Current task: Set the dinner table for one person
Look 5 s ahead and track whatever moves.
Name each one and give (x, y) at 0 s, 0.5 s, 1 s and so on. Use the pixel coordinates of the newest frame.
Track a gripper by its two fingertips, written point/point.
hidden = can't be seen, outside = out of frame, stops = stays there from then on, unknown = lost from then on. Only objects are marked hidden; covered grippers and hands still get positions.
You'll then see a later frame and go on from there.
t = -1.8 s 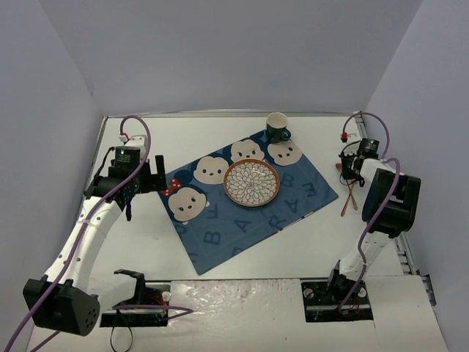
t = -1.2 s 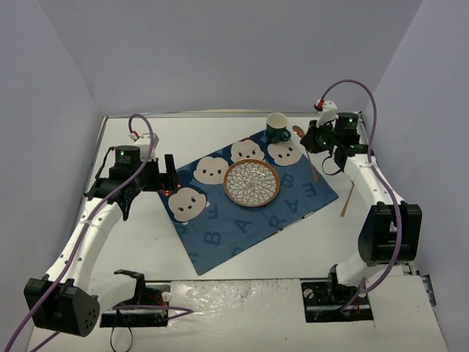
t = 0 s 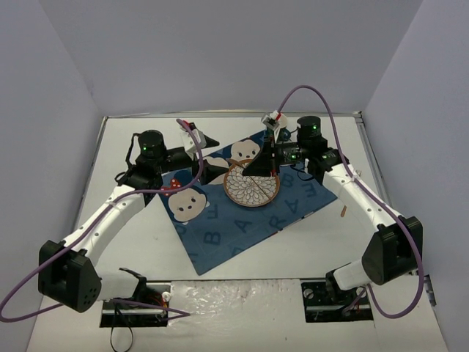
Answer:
robot's left gripper: (221, 145)/(229, 169) (228, 152)/(232, 169) (230, 163)/(231, 168) (231, 165)/(231, 167) (229, 167)/(229, 169) (227, 155)/(228, 156) (220, 161)/(221, 162) (217, 169)/(218, 169) (217, 169)/(219, 170) (219, 170)/(221, 170) (209, 165)/(228, 171)
robot's right gripper: (242, 173)/(242, 172) (240, 176)/(240, 175) (239, 178)/(239, 178) (239, 179)/(239, 178) (240, 177)/(247, 167) (247, 176)/(261, 158) (240, 184)/(251, 165) (237, 177)/(244, 165) (235, 178)/(239, 169) (235, 176)/(236, 173) (240, 179)/(241, 177)

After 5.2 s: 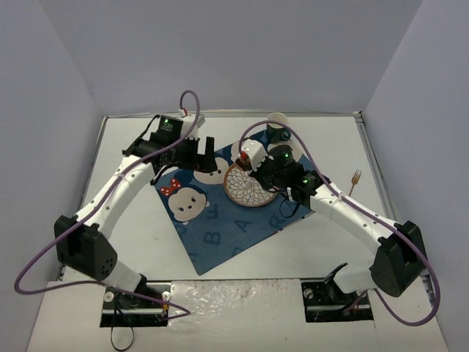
copper spoon: (261, 178) (275, 176) (290, 174) (298, 173) stops
copper fork: (351, 192) hidden hidden hidden hidden hidden (351, 192) (351, 192) (347, 189) (326, 171) (270, 178)
robot's left gripper: (192, 164)/(216, 168) (138, 169)/(167, 169) (134, 179)/(163, 179) (134, 179)/(163, 180) (136, 180)/(165, 180) (136, 180)/(165, 181) (137, 180)/(166, 181) (139, 181)/(168, 183) (139, 181)/(168, 184) (139, 181)/(168, 184) (128, 180)/(158, 181)
robot's right gripper: (254, 175)/(255, 173) (285, 167)/(287, 167) (290, 172)/(292, 172) (293, 170)/(294, 169) (294, 172)/(296, 171) (294, 172)/(299, 169) (330, 165)/(346, 167) (346, 187)/(360, 192) (352, 185)/(358, 187) (350, 182)/(351, 183) (258, 154)/(259, 154)

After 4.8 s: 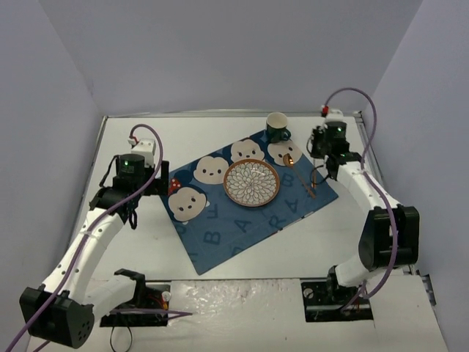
copper fork: (314, 161) (220, 197) (212, 211) (209, 216) stops
robot's left gripper: (134, 180)/(164, 182) (117, 180)/(149, 178) (114, 186)/(146, 184) (114, 186)/(146, 184) (114, 186)/(146, 184) (115, 186)/(147, 184) (116, 186)/(147, 184) (116, 185)/(148, 182) (106, 192)/(139, 188) (103, 201)/(136, 196) (99, 202)/(133, 196)
robot's right gripper: (314, 148)/(315, 148) (215, 184)/(217, 183) (203, 201)/(204, 200) (203, 205)/(205, 204) (202, 207)/(203, 206) (202, 209)/(204, 208) (198, 208)/(212, 201) (265, 147)/(292, 145) (341, 158)/(377, 169) (354, 172)/(390, 185) (357, 173)/(392, 187)

